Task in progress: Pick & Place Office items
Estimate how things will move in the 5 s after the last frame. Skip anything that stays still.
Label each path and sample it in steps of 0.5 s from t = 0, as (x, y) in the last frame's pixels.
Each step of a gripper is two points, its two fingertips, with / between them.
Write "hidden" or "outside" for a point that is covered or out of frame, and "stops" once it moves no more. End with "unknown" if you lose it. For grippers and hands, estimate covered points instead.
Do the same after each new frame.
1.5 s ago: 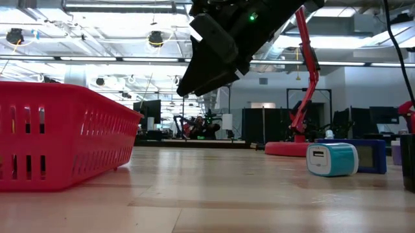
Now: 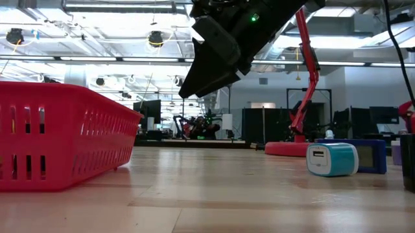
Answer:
dark blue digital clock: (351, 156) (351, 156) (351, 156) (351, 156) (351, 156) (350, 156) (342, 156) (335, 156) stops
small blue digital clock: hidden hidden hidden hidden hidden hidden hidden (338, 142) (261, 86) (205, 67) (160, 61)
robot's left gripper: outside outside (7, 42)/outside (60, 57)/(35, 39) (76, 60)/(55, 42) (98, 56)/(86, 36) (99, 57)/(88, 37) (101, 55)/(90, 34) (146, 49)/(139, 31) (157, 50)/(148, 35) (151, 54)/(144, 45)
robot's right gripper: (182, 95)/(197, 96) (202, 71)/(215, 77) (332, 89)/(334, 95) (385, 114)/(382, 114) (377, 128)/(370, 132) (389, 164)/(371, 155) (366, 167)/(353, 158) (359, 166)/(357, 164) (274, 92)/(274, 93) (185, 83)/(187, 84) (164, 70)/(167, 72)

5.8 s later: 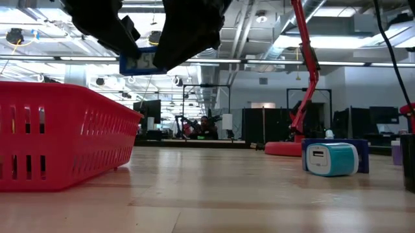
small blue digital clock: (143, 61) (107, 30) (1, 3) hidden hidden hidden hidden hidden hidden hidden hidden
robot's left gripper: (142, 59)/(138, 56) (105, 29)/(100, 23) outside outside outside outside outside outside outside (18, 68)/outside (82, 74)/(65, 59)
robot's right gripper: (157, 65)/(163, 69) (193, 63)/(204, 62) (219, 67)/(235, 73) (212, 73)/(231, 80) (211, 72)/(231, 79) (211, 72)/(231, 79) (211, 72)/(231, 79) (211, 72)/(231, 79) (223, 76)/(240, 83) (302, 79)/(311, 79) (372, 65)/(366, 90)

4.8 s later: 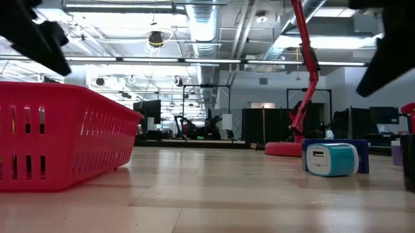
black wall charger: (410, 162) (410, 162) (410, 162) (410, 162) (404, 155) (377, 120) (360, 98) hidden hidden hidden hidden
robot's left gripper: (70, 73)/(50, 56) (90, 72)/(75, 52) (93, 69)/(77, 47) (100, 55)/(86, 23) (105, 48)/(91, 12) (121, 53)/(114, 24) outside outside outside outside outside
robot's right gripper: (359, 93)/(362, 96) (372, 69)/(355, 93) outside/(399, 104) outside outside outside (255, 20)/(250, 51) outside outside outside outside

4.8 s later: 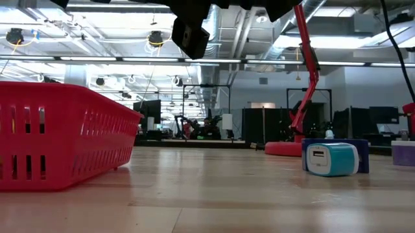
black wall charger: hidden hidden (27, 1) (16, 38) (13, 92) (21, 108) (23, 121) (23, 134) (23, 139) stops
robot's left gripper: outside outside (92, 19)/(49, 7) (46, 48)/outside (32, 105)/outside (49, 111)/outside (53, 108)/outside (56, 108)/outside (86, 42)/(32, 38) outside outside
robot's right gripper: outside outside outside/(162, 30) (181, 9)/(183, 59) (171, 16)/(177, 61) (164, 33)/(173, 69) (164, 29)/(174, 67) (165, 24)/(174, 65) (220, 19)/(225, 55) (336, 47)/(331, 73) (371, 103)/(376, 112)

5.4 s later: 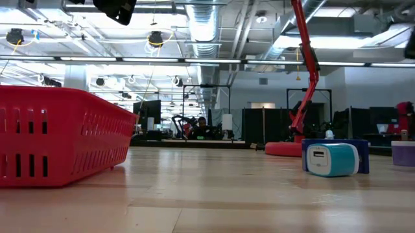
purple wall charger: (405, 152) (405, 152) (395, 124) (385, 95) (377, 72) hidden hidden hidden hidden hidden hidden
robot's right gripper: outside outside (399, 164)/(408, 164) (402, 162)/(406, 163) (344, 39)/(344, 54) outside outside outside outside outside outside

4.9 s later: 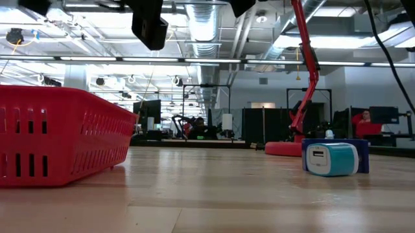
purple wall charger: hidden hidden (38, 3) (29, 27) (13, 75) hidden hidden hidden hidden hidden hidden
robot's left gripper: outside outside outside (50, 32)/(11, 12) (39, 75)/outside (35, 126)/outside (43, 128)/outside (44, 128)/outside (89, 31)/(50, 15) outside outside
robot's right gripper: outside outside/(117, 40) outside outside/(237, 13) outside/(237, 39) outside/(237, 41) outside/(237, 41) outside/(238, 41) (267, 28)/(265, 70) (344, 87)/(350, 96) (354, 122)/(356, 130)

